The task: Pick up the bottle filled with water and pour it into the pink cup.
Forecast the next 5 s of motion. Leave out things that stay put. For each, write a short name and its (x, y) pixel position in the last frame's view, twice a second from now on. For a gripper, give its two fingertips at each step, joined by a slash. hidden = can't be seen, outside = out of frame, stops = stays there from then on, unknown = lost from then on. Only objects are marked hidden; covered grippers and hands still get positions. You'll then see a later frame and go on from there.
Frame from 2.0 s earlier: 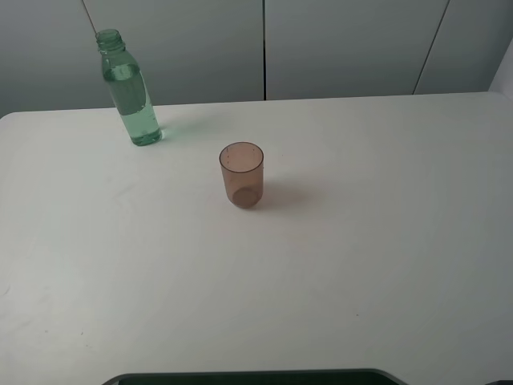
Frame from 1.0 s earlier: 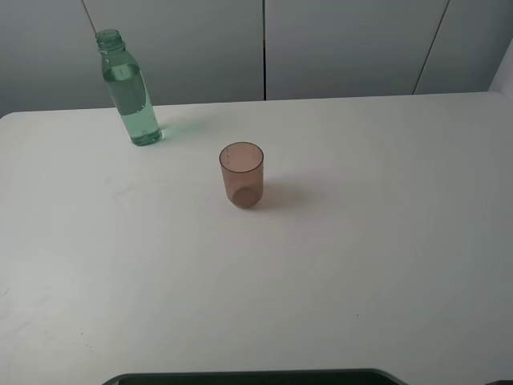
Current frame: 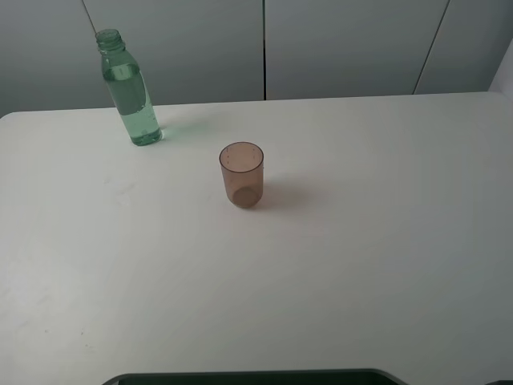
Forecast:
black robot gripper: outside (0, 55)/(32, 54) (15, 84)/(60, 84) (46, 110)/(95, 109) (64, 87)/(109, 86) (89, 81)/(130, 82) (106, 87)/(146, 89) (116, 90)/(155, 92) (121, 90)/(158, 91) (123, 86)/(157, 87) (125, 86)/(159, 87)

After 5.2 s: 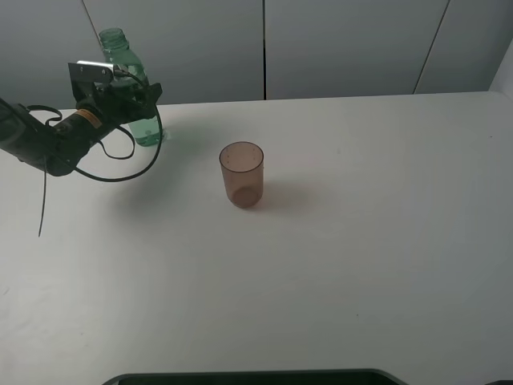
green transparent bottle: (133, 91) (144, 76) (155, 60) (177, 86) (196, 105) (202, 102) (200, 101) (198, 101) (197, 101) stops
black robot gripper: (126, 87)/(159, 87) (137, 73)/(172, 79) (148, 59)/(185, 71) (172, 74)/(202, 105) (192, 85)/(217, 131) (204, 80)/(221, 129) (211, 81)/(216, 127) (213, 81)/(212, 126) (215, 82)/(208, 125) (215, 81)/(204, 124) (214, 81)/(202, 124)

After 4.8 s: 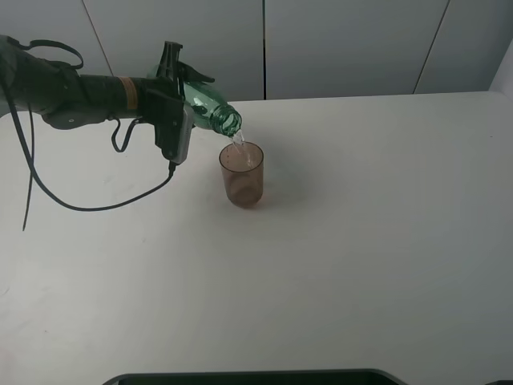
green transparent bottle: (194, 100) (192, 100) (192, 100) (192, 99) (194, 95) (200, 88) (184, 24) (169, 26) (153, 67) (154, 105) (155, 111)
black robot gripper: (214, 80)/(203, 124) (213, 81)/(200, 123) (213, 81)/(200, 123) (213, 80)/(200, 123) (215, 76)/(204, 120) (216, 65)/(208, 111) (178, 10)/(211, 39) (157, 14)/(197, 20) (148, 59)/(185, 67) (148, 99)/(182, 105) (149, 104)/(183, 110)

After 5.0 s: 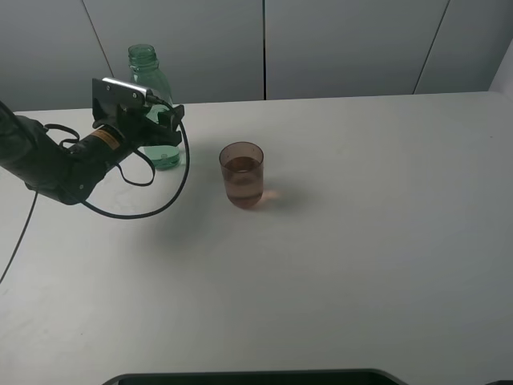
black robot gripper: (149, 104)/(183, 110) (146, 103)/(182, 109) (141, 99)/(182, 106) (123, 30)/(168, 38) outside outside outside outside outside outside outside

